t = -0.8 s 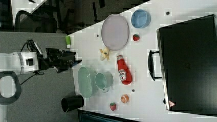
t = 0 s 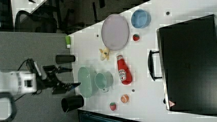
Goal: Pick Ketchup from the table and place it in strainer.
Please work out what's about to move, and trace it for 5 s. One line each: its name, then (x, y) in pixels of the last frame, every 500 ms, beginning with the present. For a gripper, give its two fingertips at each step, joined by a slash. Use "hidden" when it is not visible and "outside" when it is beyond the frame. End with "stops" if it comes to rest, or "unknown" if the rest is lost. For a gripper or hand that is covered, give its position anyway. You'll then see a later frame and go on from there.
red ketchup bottle: (124, 70) (124, 70) (124, 70) (124, 70) (124, 70) (125, 70) (118, 73) (111, 76) (98, 78) (84, 80) (79, 83)
black robot gripper: (80, 84)/(72, 70) (102, 72)/(92, 67) (111, 72)/(103, 68) (119, 73)/(113, 70) (127, 73)/(123, 71) (132, 73)/(127, 71) (126, 75)/(120, 74) (118, 78)/(112, 76) (105, 80)/(99, 79) (91, 82)/(86, 81) (85, 85)/(81, 84)

